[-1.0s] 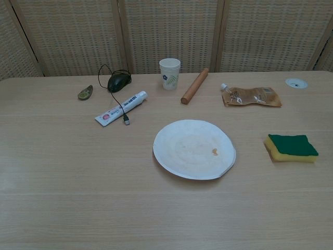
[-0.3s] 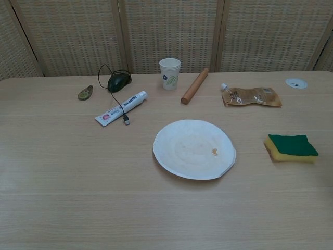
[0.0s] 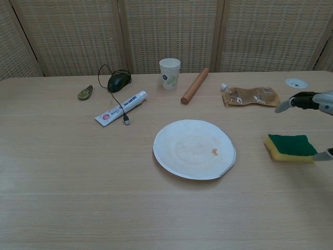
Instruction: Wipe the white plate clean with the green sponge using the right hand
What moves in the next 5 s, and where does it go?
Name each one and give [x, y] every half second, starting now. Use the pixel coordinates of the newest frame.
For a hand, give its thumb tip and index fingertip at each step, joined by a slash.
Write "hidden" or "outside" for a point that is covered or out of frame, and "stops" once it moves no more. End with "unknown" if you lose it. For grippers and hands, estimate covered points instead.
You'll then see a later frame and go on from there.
green and yellow sponge: [291, 148] [291, 148] [291, 148] [293, 148] [268, 139] [241, 136] [237, 139] [232, 144] [228, 148] [224, 148] [220, 143]
right robot hand: [313, 158]/[276, 111] [292, 152]/[266, 118] [289, 156]/[268, 129] [287, 157]/[271, 135] [260, 148]/[246, 125] [235, 146]/[221, 126] [232, 150]/[217, 133] [230, 155]/[212, 139] [227, 159]/[208, 143] [223, 160]/[204, 144] [218, 154]/[199, 138]

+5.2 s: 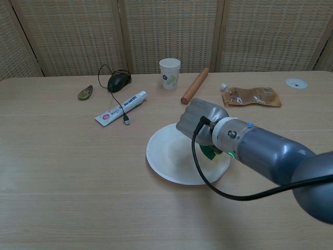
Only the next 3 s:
green and yellow sponge: [218, 141] [218, 147] [217, 146] [219, 125] [256, 115] [273, 133] [273, 133]
right robot hand: [216, 153]/[197, 136] [215, 158]/[197, 143] [214, 159]/[196, 144] [214, 137]/[197, 121] [248, 127]/[232, 106] [272, 140]/[243, 102] [287, 123]/[258, 71]

